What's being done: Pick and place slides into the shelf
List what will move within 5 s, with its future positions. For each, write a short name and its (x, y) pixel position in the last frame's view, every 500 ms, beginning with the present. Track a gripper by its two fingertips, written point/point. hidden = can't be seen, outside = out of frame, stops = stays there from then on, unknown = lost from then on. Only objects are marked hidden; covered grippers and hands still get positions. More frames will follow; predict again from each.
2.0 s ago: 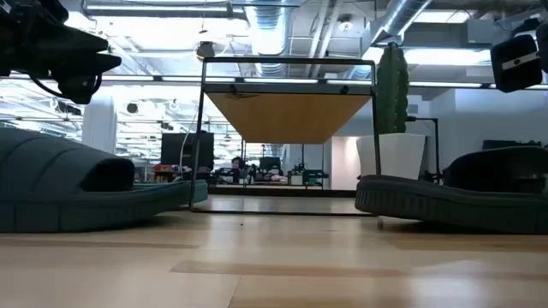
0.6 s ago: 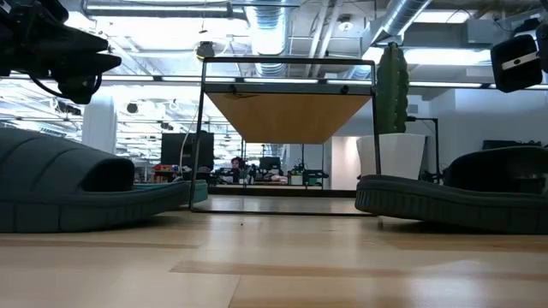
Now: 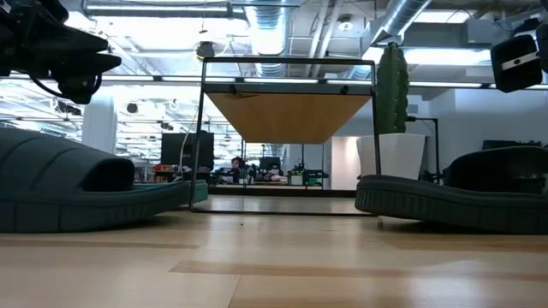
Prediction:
robot's left gripper: (119, 62)/(109, 50) (119, 57)/(110, 43) (120, 63)/(112, 46) outside outside outside outside outside outside outside outside

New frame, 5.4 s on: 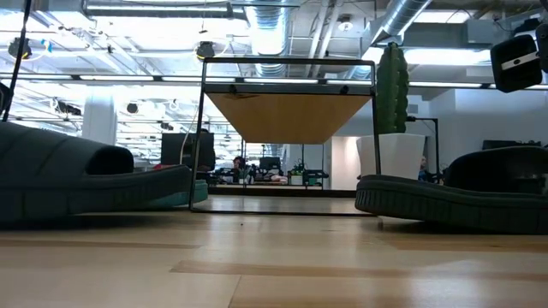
black slide sandal: (71, 175) (71, 175) (75, 190) (107, 58) hidden (190, 1) (245, 12) (271, 27) (286, 42) (288, 43) (290, 61)
robot's left gripper: outside outside outside outside outside outside (189, 23)/(189, 23) (216, 51)/(216, 51) (216, 54)/(216, 54) (218, 53)/(218, 53) (215, 65)/(215, 65)

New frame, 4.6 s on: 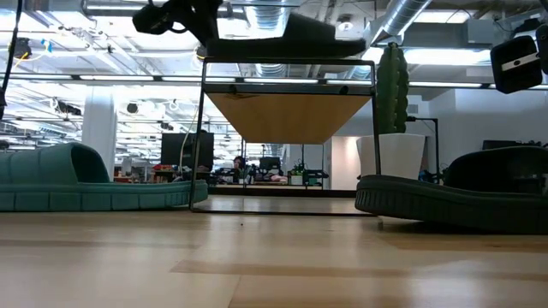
black slide sandal: (288, 43) (291, 66) (290, 64) (288, 65) (287, 66) (286, 66) (285, 69) stops
robot's left gripper: (216, 53)/(216, 53) (215, 67)/(215, 67) (212, 64)/(212, 64) (208, 65)/(213, 63) (205, 67)/(209, 64) (204, 66)/(210, 64) (201, 69)/(216, 61) (215, 9)/outside outside outside outside

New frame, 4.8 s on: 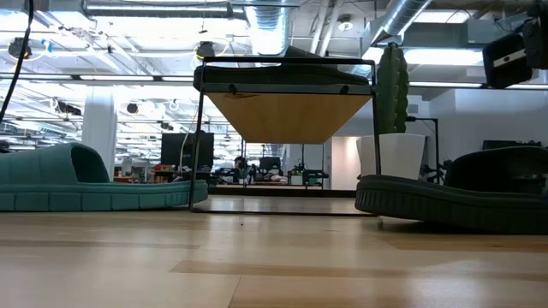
black slide sandal: (469, 194) (469, 194) (469, 194) (469, 194) (469, 194) (468, 194) (466, 195) (463, 195) (451, 158) (438, 50) (428, 9)
robot's right gripper: outside outside outside/(542, 36) outside outside outside outside (541, 184)/(543, 192) (538, 116)/(538, 116) outside outside

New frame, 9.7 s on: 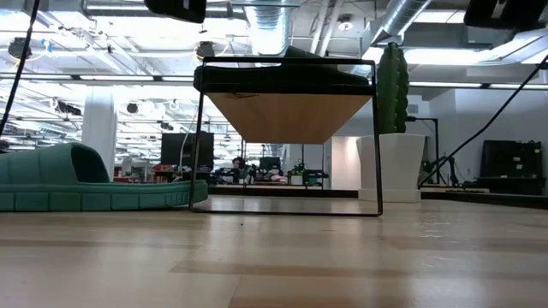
black slide sandal: hidden hidden hidden hidden (261, 12) (263, 25) (267, 47) (269, 66) (272, 72) stops
robot's left gripper: outside outside outside outside outside (218, 28)/(218, 24) (231, 58)/(231, 54) (229, 70)/(230, 66) (228, 76)/(229, 72) stops
robot's right gripper: outside outside outside outside (503, 22)/(492, 48) (486, 32)/(481, 55) stops

